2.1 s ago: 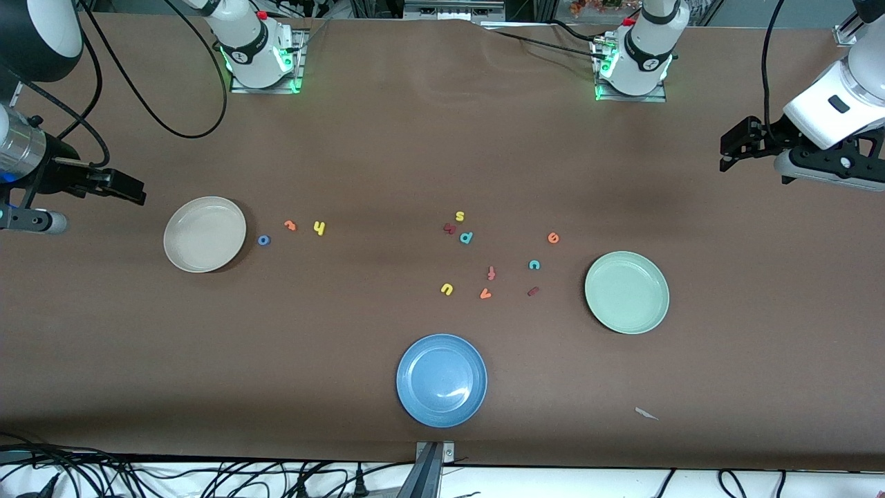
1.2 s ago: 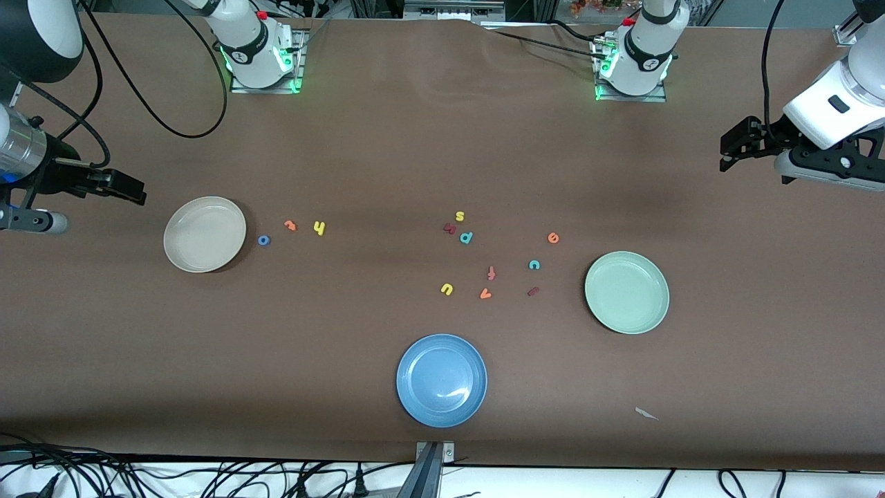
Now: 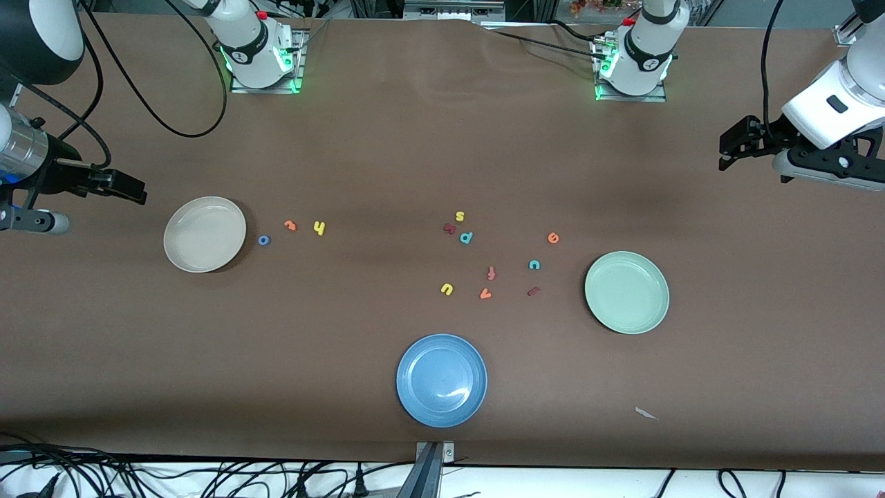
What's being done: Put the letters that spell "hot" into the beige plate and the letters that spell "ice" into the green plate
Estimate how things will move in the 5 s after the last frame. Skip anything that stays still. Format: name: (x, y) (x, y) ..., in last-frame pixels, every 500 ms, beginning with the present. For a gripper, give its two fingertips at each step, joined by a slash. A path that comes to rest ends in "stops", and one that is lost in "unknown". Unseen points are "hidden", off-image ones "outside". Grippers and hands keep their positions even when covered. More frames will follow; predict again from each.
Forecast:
robot's left gripper: (723, 165)/(779, 176) (723, 164)/(779, 175) (723, 164)/(779, 175) (723, 164)/(779, 175) (722, 164)/(778, 175) (677, 174)/(729, 190) (584, 209)/(628, 231) (544, 256)/(580, 280) (537, 280)/(567, 305) (531, 281)/(560, 306) (522, 280)/(550, 305)
robot's right gripper: (89, 193)/(142, 199) (90, 192)/(143, 199) (93, 192)/(146, 199) (95, 193)/(148, 199) (96, 192)/(149, 198) (102, 191)/(154, 198) (114, 194)/(166, 199) (173, 202)/(221, 202) (234, 217)/(274, 207) (255, 228)/(289, 214) (275, 229)/(298, 218)

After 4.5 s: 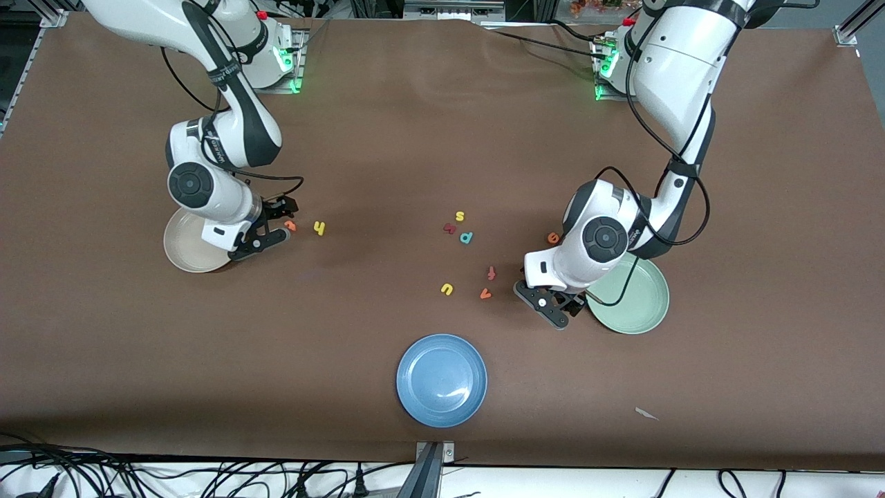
robot's left gripper: (530, 281)/(559, 306) (522, 280)/(550, 305) (520, 280)/(542, 301) (529, 289)/(536, 295) (545, 286)/(548, 289) (612, 289)/(616, 292) (614, 284)/(627, 294) (575, 268)/(607, 290) (527, 261)/(562, 272) (518, 260)/(546, 267) (523, 259)/(540, 263)
robot's right gripper: (255, 228)/(289, 214) (275, 229)/(299, 218) (284, 230)/(307, 219) (285, 233)/(308, 222) (282, 233)/(301, 225) (289, 231)/(295, 228) (277, 232)/(283, 229) (215, 227)/(222, 225) (193, 228)/(200, 228) (184, 235)/(212, 233) (224, 235)/(259, 234)

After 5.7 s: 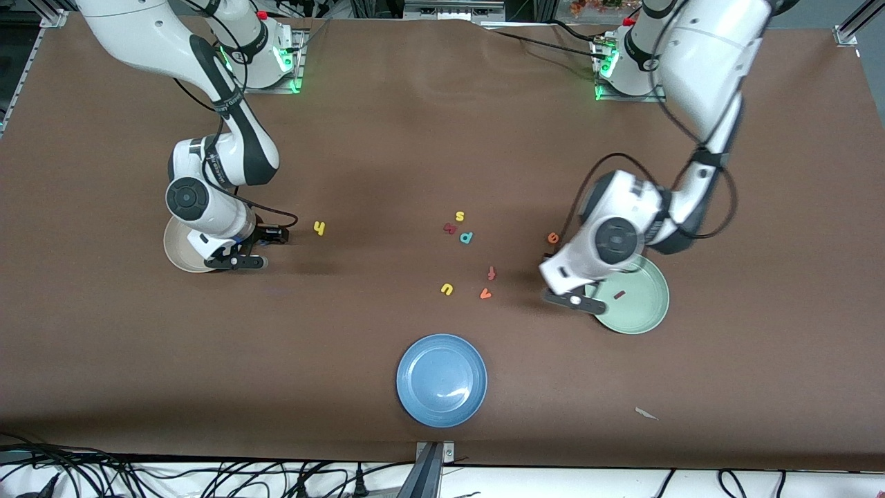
blue letter o: (263, 241) hidden hidden hidden hidden hidden hidden hidden hidden hidden (223, 221)
orange letter e: (553, 238) (553, 238) (553, 238) hidden hidden hidden hidden hidden hidden hidden (626, 277)
robot's left gripper: (561, 271)/(571, 273) (599, 270)/(610, 273) (573, 259)/(607, 269) (540, 238)/(573, 246) (538, 233)/(563, 238) (548, 235)/(559, 237) (590, 247)/(602, 250) (631, 267)/(643, 271) (617, 269)/(644, 278) (615, 243)/(658, 257) (660, 220)/(715, 232)
robot's right gripper: (254, 239)/(281, 240) (257, 241)/(282, 238) (253, 242)/(276, 237) (260, 241)/(271, 238) (260, 241)/(270, 239) (223, 234)/(234, 233) (211, 218)/(222, 218) (201, 223)/(229, 222) (246, 224)/(283, 226) (289, 219)/(323, 229) (302, 217)/(333, 229)

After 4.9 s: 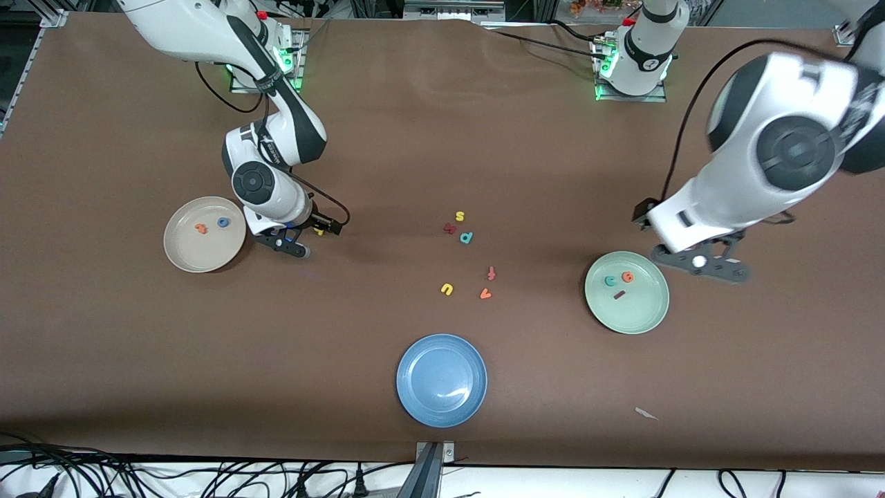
robot's left gripper: (646, 224)/(697, 237) (724, 190)/(784, 194) (721, 165)/(780, 169) stops
robot's right gripper: (301, 217)/(333, 229) (305, 217)/(334, 229) (306, 220)/(332, 231) (308, 223)/(333, 233) (313, 226)/(330, 233) (316, 228)/(325, 232) (268, 224)/(278, 227) (200, 221)/(211, 223) (194, 222)/(204, 222) (180, 227)/(190, 227) (161, 234)/(189, 233)

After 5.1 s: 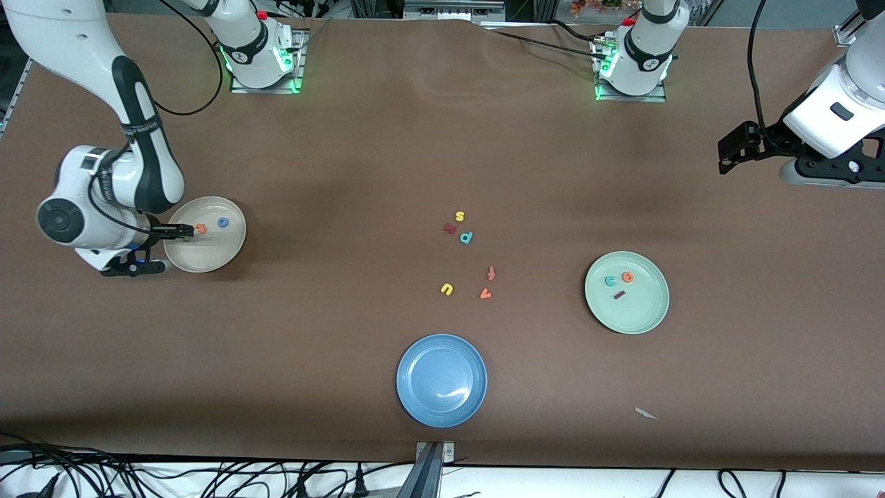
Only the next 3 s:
robot's right gripper: (156, 235)/(187, 233) (106, 229)/(152, 226) (70, 207)/(124, 207) (52, 197)/(108, 199) (48, 191)/(106, 194) (49, 193)/(107, 196) (63, 194)/(118, 197)

